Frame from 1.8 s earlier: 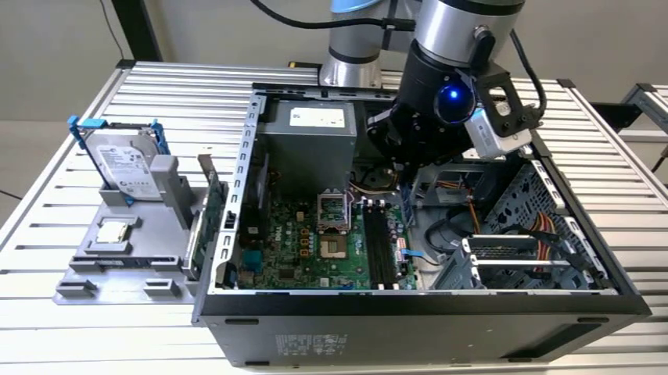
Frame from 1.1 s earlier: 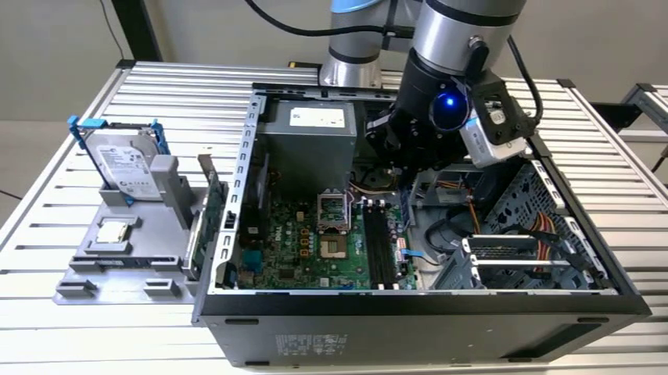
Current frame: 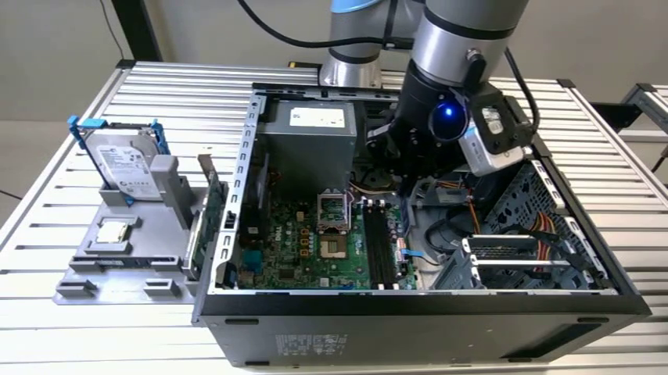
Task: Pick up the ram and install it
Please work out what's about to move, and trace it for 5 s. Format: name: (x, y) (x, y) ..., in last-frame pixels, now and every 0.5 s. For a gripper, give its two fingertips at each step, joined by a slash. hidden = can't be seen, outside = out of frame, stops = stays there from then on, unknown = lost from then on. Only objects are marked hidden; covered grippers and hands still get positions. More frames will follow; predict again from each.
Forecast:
RAM stick: (404, 210) (403, 214) (402, 217) (401, 220) (400, 224) (400, 227) (399, 229) (399, 230) stops
gripper: (403, 192)/(403, 192) (402, 195)/(402, 195) (401, 197)/(401, 197) (400, 202)/(400, 202) (400, 206)/(400, 206) (399, 209)/(399, 209) (399, 212)/(399, 212) (399, 213)/(399, 213) (398, 216)/(398, 216) stops

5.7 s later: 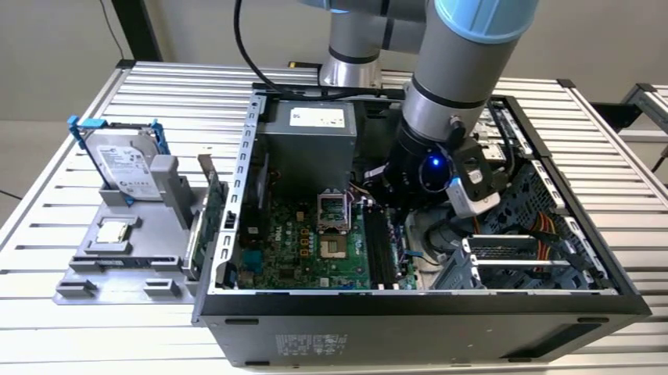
gripper: (397, 220)/(397, 220) (396, 223)/(396, 223) (395, 225)/(395, 225) (394, 227)/(394, 227) (395, 230)/(395, 230) stops

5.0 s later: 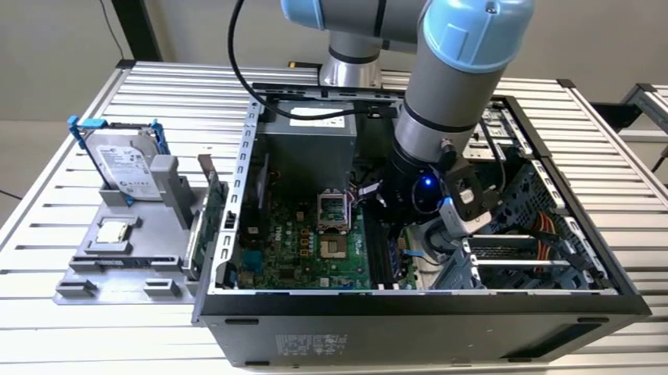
gripper: (391, 234)/(391, 234) (391, 235)/(391, 235) (391, 235)/(391, 235) (391, 235)/(391, 235) (391, 235)/(391, 235) (390, 237)/(390, 237) (390, 238)/(390, 238) (390, 237)/(390, 237) (420, 232)/(363, 231) (424, 224)/(366, 222) (426, 220)/(366, 219)

